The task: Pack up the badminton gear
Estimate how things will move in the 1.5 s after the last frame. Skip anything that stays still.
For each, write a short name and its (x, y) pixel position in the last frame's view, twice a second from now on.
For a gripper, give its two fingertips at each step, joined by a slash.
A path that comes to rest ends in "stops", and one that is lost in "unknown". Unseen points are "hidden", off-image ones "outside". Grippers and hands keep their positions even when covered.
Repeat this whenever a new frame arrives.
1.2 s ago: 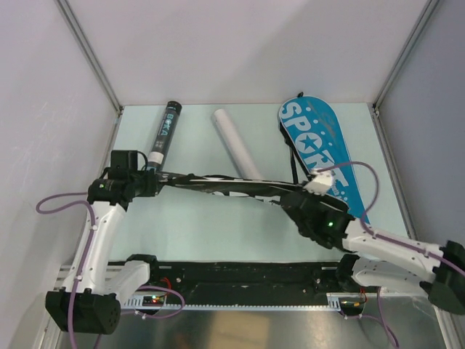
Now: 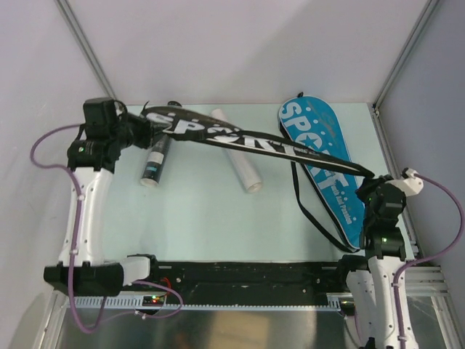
black racket bag: (241, 140) (265, 139) (285, 144) (302, 148)
robot's left gripper: (167, 126)/(167, 126) (237, 85)/(237, 85) (256, 111)/(265, 99) (212, 107)/(227, 99)
robot's right gripper: (369, 180)/(369, 180) (395, 195)/(395, 195) (389, 180)/(408, 203) (328, 160)/(352, 170)

